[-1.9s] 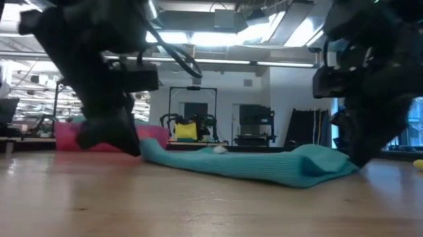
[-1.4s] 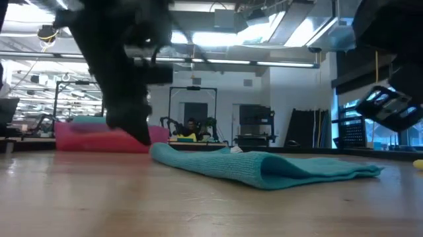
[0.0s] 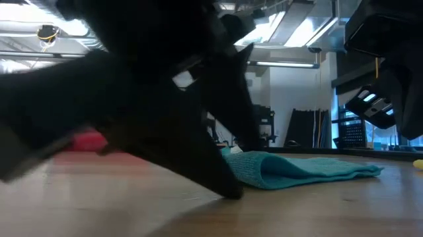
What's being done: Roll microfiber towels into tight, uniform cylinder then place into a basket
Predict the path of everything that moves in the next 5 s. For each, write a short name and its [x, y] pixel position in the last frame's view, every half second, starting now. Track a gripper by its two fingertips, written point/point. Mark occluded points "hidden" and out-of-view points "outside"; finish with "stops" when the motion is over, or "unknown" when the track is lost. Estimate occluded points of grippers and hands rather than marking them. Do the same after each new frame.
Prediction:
teal microfiber towel: [263, 167] [265, 170] [266, 173] [263, 174] [238, 167] [222, 153] [225, 134] [225, 122] [225, 124] stops
robot's left gripper: [256, 151]/[237, 194] [260, 169]/[246, 199] [260, 177]/[260, 178] [201, 174]/[201, 174] [153, 116]/[153, 116] [145, 79]/[145, 79] [157, 49]/[157, 49] [165, 23]/[165, 23] [170, 28]/[170, 28] stops
robot's right gripper: [421, 130]/[417, 132] [421, 130]/[417, 132] outside/[420, 128] outside/[389, 153] [389, 170]/[332, 135] [418, 183]/[343, 144] [412, 217]/[341, 168] [399, 200]/[333, 155] [388, 206]/[326, 159] [363, 213]/[326, 178] [364, 219]/[329, 186]

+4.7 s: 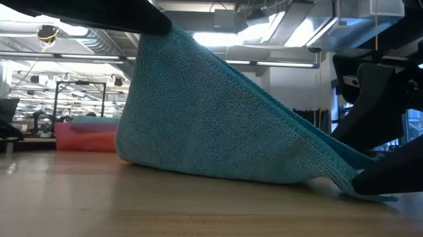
teal microfiber towel: [226, 125] [225, 125] [222, 117] [200, 99] [154, 130] [159, 155] [167, 157] stops
robot's left gripper: [169, 28]/[169, 28] [168, 28]/[168, 28] [151, 12]/[151, 12] outside [93, 70]/[93, 70] [110, 121]/[110, 121] [133, 130]/[133, 130] [128, 122]/[129, 128] [147, 11]/[151, 7] [110, 44]/[111, 37] outside
robot's right gripper: [365, 221]/[330, 187] [359, 214]/[334, 190] [360, 196]/[359, 195] [360, 34]/[360, 34] [243, 101]/[243, 101] [228, 131]/[228, 131] [233, 139]/[233, 139] [236, 138]/[235, 133] [261, 61]/[256, 63] [278, 57]/[271, 62] [295, 50]/[286, 58]

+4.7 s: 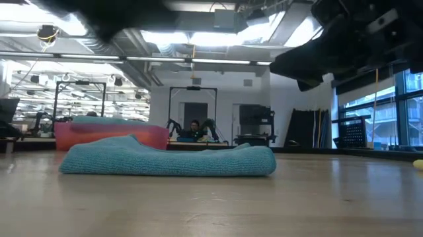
teal microfiber towel: [168, 159] [168, 159] [168, 159] [168, 159] [168, 161] [172, 159] [185, 157] stops
robot's left gripper: [172, 30]/[173, 24] [193, 14]/[193, 13] [153, 71]/[153, 71] [159, 114]/[159, 114] [149, 151]/[149, 151] [151, 156]/[151, 156] [172, 130]/[172, 132] [150, 127]/[142, 135] [116, 146]/[98, 160] [130, 149]/[115, 167] [131, 149]/[117, 165]
robot's right gripper: [279, 57]/[272, 63] [302, 47]/[292, 55] [267, 68]/[263, 74] [244, 126]/[241, 128] [224, 148]/[226, 148] [225, 151]/[228, 152] [228, 152]/[232, 153] stops

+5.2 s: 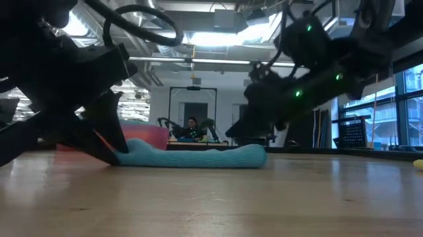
teal microfiber towel: [186, 156] [186, 157] [186, 157] [183, 156] [180, 154] [174, 145] [171, 140] [172, 137] [190, 142] [195, 151] [194, 153]
robot's left gripper: [126, 154]/[119, 163] [120, 161]/[120, 161] [120, 160]/[120, 160] [120, 160]/[120, 160] [115, 149]/[115, 149] [119, 119]/[119, 119] [123, 110]/[123, 110] [118, 102]/[118, 102] [108, 121]/[108, 121] [87, 139]/[87, 139] [92, 153]/[92, 153]
robot's right gripper: [226, 135]/[230, 135] [245, 124]/[238, 120] [267, 161]/[254, 139] [248, 179]/[240, 158] [248, 175]/[242, 159] [252, 177]/[244, 152] [254, 179]/[246, 155] [253, 169]/[251, 163] [279, 155]/[278, 155] [289, 162]/[288, 162] [285, 169]/[284, 170]

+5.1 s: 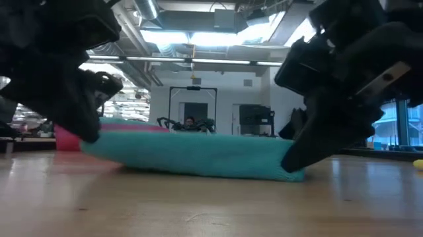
teal microfiber towel: [194, 154] [190, 144] [186, 141] [178, 146] [168, 142] [163, 144] [159, 148] [156, 150] [155, 150] [153, 151] [151, 151]
robot's left gripper: [96, 143]/[96, 143] [95, 120]/[95, 120] [101, 104]/[101, 104] [92, 149]/[92, 149] [109, 87]/[109, 87] [129, 87]/[129, 87] [140, 131]/[140, 131] [116, 160]/[116, 160] [118, 160]/[118, 160] [118, 161]/[118, 161] [125, 145]/[122, 145]
robot's right gripper: [288, 166]/[288, 166] [275, 149]/[274, 150] [290, 149]/[289, 150] [262, 162]/[262, 163] [248, 150]/[249, 154] [239, 143]/[240, 146] [235, 140]/[236, 144] [211, 111]/[212, 116] [207, 83]/[201, 85] [192, 128]/[192, 127] [194, 146]/[195, 145]

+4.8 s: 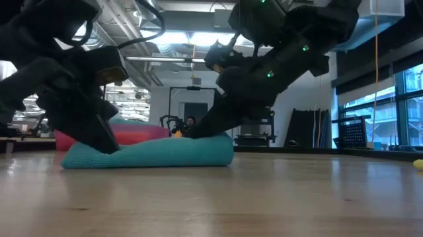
teal microfiber towel: [151, 153] [152, 149] [152, 148] [153, 148] [155, 149] [155, 151] [152, 151] [149, 151] [141, 151] [133, 151] [129, 151]
robot's left gripper: [119, 157]/[118, 157] [135, 113]/[130, 110] [143, 121]/[133, 128] [154, 138]/[140, 155] [157, 138]/[144, 158] [145, 157]/[141, 162] [135, 163]/[134, 163] [134, 155]/[134, 155] [132, 163]/[132, 163] [120, 163]/[120, 163] [114, 163]/[114, 163]
robot's right gripper: [192, 135]/[193, 134] [196, 154]/[197, 154] [196, 155]/[197, 155] [198, 157]/[200, 158] [199, 157]/[200, 158] [199, 155]/[200, 156] [209, 119]/[209, 120] [211, 110]/[204, 109] [211, 164]/[206, 145] [210, 157]/[208, 153] [207, 164]/[207, 164]

